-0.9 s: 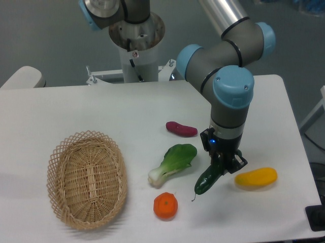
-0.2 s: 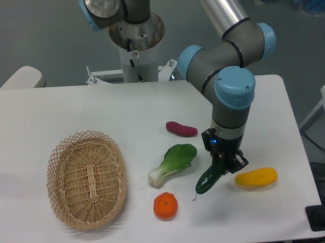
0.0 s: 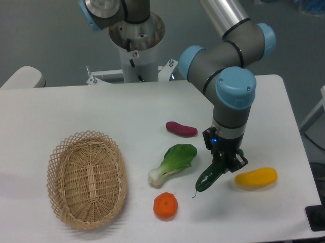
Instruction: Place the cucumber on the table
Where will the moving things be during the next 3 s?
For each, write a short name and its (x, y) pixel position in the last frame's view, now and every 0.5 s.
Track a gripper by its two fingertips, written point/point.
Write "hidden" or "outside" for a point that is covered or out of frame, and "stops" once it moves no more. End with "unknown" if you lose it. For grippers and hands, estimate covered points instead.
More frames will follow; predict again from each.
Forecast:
green cucumber: (219, 171) (229, 158) (235, 150) stops
gripper: (221, 168)/(219, 166) (228, 157)/(226, 155) (242, 145)/(241, 143) (237, 146)/(236, 143) (240, 148)/(235, 139) (249, 154)/(234, 133) (231, 174)/(210, 154)

